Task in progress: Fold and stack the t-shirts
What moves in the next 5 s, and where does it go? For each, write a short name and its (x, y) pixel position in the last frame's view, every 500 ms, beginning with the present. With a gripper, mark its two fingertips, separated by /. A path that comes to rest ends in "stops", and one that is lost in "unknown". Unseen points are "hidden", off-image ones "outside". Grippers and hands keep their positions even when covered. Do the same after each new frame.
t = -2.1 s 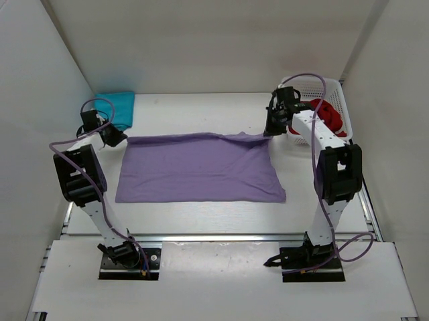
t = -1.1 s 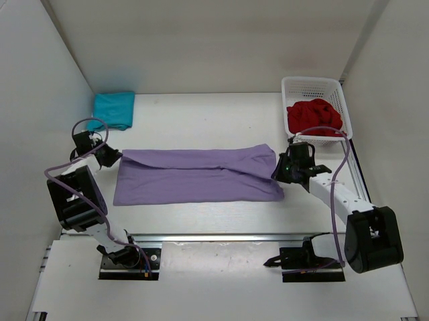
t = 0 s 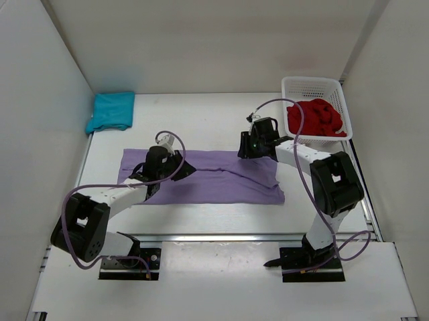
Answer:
purple t-shirt: (199, 177) (199, 177) (199, 177) (199, 177) (199, 177) (199, 177) (199, 177) (199, 176) (181, 152) (180, 147) (180, 145)
robot's left gripper: (193, 169)/(195, 168) (192, 174)/(194, 173) (193, 173)/(194, 173) (192, 170)/(193, 170) (205, 170)/(207, 169) (226, 165)/(227, 165) (206, 167)/(207, 166) (210, 160)/(212, 159) (202, 164)/(204, 163) (179, 173)/(187, 170) (178, 171)/(183, 170)
robot's right gripper: (239, 155)/(243, 154) (240, 159)/(242, 158) (239, 167)/(239, 167) (230, 189)/(233, 189) (266, 175)/(266, 175) (264, 158)/(264, 158) (271, 164)/(272, 164) (246, 166)/(246, 166) (219, 123)/(219, 123) (208, 101)/(213, 100) (187, 177)/(193, 177)

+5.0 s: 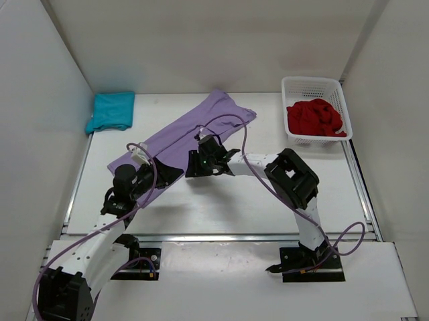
purple t-shirt: (180, 145) (193, 150) (225, 162) (225, 162) (225, 162) (225, 156) (225, 146) stops
robot's left gripper: (178, 171)/(183, 170) (179, 171)/(183, 170) (186, 196)/(195, 195) (187, 213)/(198, 214) (196, 221)/(196, 221) (194, 206)/(194, 206) (196, 144)/(196, 144) (198, 143)/(200, 142) (210, 149)/(214, 147) (204, 178)/(207, 177) (201, 183)/(204, 182)
robot's right gripper: (186, 177)/(191, 176) (186, 175)/(186, 175) (251, 188)/(259, 191) (256, 217)/(262, 219) (256, 223)/(256, 223) (258, 202)/(258, 202) (257, 147)/(257, 147) (257, 142)/(257, 142) (251, 136)/(251, 136) (224, 157)/(224, 157) (217, 113)/(217, 113)

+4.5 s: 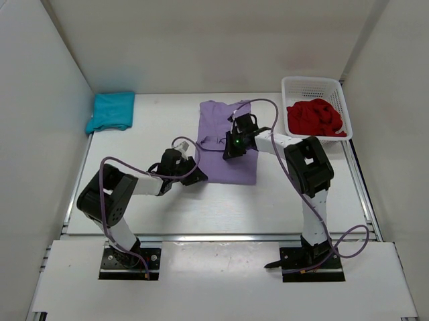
purple t-shirt: (226, 143) (226, 143) (226, 143) (226, 143) (226, 143) (226, 143) (226, 143) (224, 148) (215, 168) (210, 155) (210, 144)
robot's left gripper: (204, 178)/(207, 177) (201, 183)/(204, 181) (207, 155)/(210, 153) (214, 142)/(216, 140) (199, 144)/(203, 141) (187, 175)/(197, 172) (189, 174)/(197, 172) (196, 175)/(196, 175) (186, 209)/(187, 209) (180, 146)/(180, 146) (174, 129)/(182, 120)
robot's right gripper: (224, 157)/(224, 157) (217, 112)/(217, 112) (224, 133)/(224, 133) (241, 140)/(241, 140) (232, 139)/(232, 139) (243, 160)/(248, 161) (250, 181)/(254, 183) (253, 182)/(253, 182) (248, 213)/(248, 213) (239, 133)/(239, 133) (234, 109)/(238, 111)

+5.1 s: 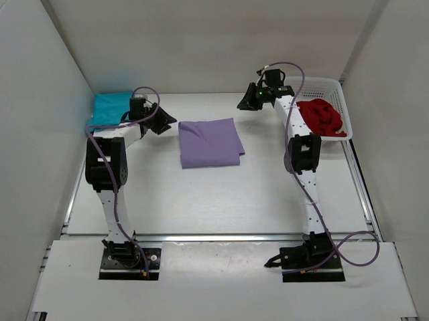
purple t-shirt: (210, 143) (210, 143) (210, 144) (209, 144) (209, 145) (208, 146) (208, 146) (200, 127) (163, 88) (123, 115) (119, 124)
robot's left gripper: (171, 126)/(177, 120) (194, 129)/(199, 125) (182, 130)/(187, 123) (165, 133)/(177, 122) (190, 159)/(192, 157) (182, 167)/(187, 163) (175, 160)/(187, 152) (205, 139)/(205, 139) (153, 73)/(154, 71) (113, 150)/(114, 132) (122, 135)/(129, 119)
robot's right gripper: (237, 107)/(238, 108) (212, 127)/(212, 127) (233, 126)/(233, 126) (237, 111)/(237, 111) (236, 104)/(236, 104) (228, 160)/(228, 160) (227, 149)/(234, 151) (232, 154)/(238, 156) (238, 158)/(243, 160) (230, 164)/(235, 166) (236, 140)/(236, 140)

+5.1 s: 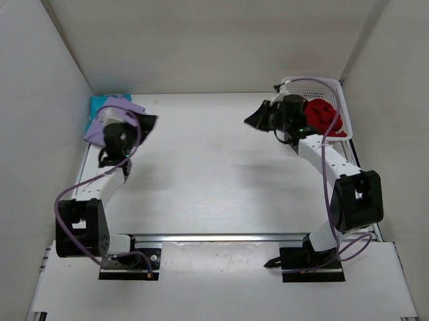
red t-shirt: (314, 119) (314, 119) (313, 117) (287, 96) (228, 107) (208, 167) (212, 169) (214, 168) (217, 165) (217, 157) (214, 161)
robot's left gripper: (146, 129)/(157, 116) (225, 168)/(239, 169) (230, 184)/(238, 185) (227, 180)/(233, 180) (180, 171)/(186, 166) (162, 176)/(169, 169) (171, 178)/(186, 174) (175, 186)/(192, 180) (187, 170)/(187, 170) (148, 117)/(148, 117) (162, 141)/(162, 141)
robot's right gripper: (247, 120)/(247, 120) (303, 111)/(311, 114) (307, 115)/(307, 115) (311, 59)/(311, 59) (267, 34)/(268, 34) (253, 136)/(253, 136) (257, 120)/(257, 120) (256, 121)/(256, 121) (252, 123)/(252, 123) (261, 105)/(261, 105) (269, 161)/(269, 161)

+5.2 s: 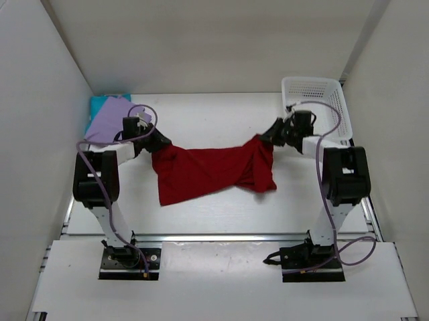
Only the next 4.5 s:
red t-shirt: (212, 169) (214, 158) (214, 158) (214, 158) (214, 158) (214, 157) (214, 154) (213, 154) stops
robot's left gripper: (165, 145)/(171, 140) (171, 141)/(176, 138) (170, 197)/(179, 190) (182, 204)/(188, 197) (181, 198)/(185, 192) (181, 192)/(181, 192) (171, 187)/(171, 187) (167, 187)/(167, 187) (164, 188)/(164, 188) (161, 189)/(161, 189)
robot's right gripper: (260, 137)/(260, 137) (262, 132)/(268, 134) (251, 168)/(256, 169) (249, 170)/(254, 170) (249, 169)/(254, 170) (254, 168)/(259, 169) (273, 168)/(279, 171) (267, 164)/(272, 167) (266, 163)/(271, 165) (262, 163)/(266, 165)

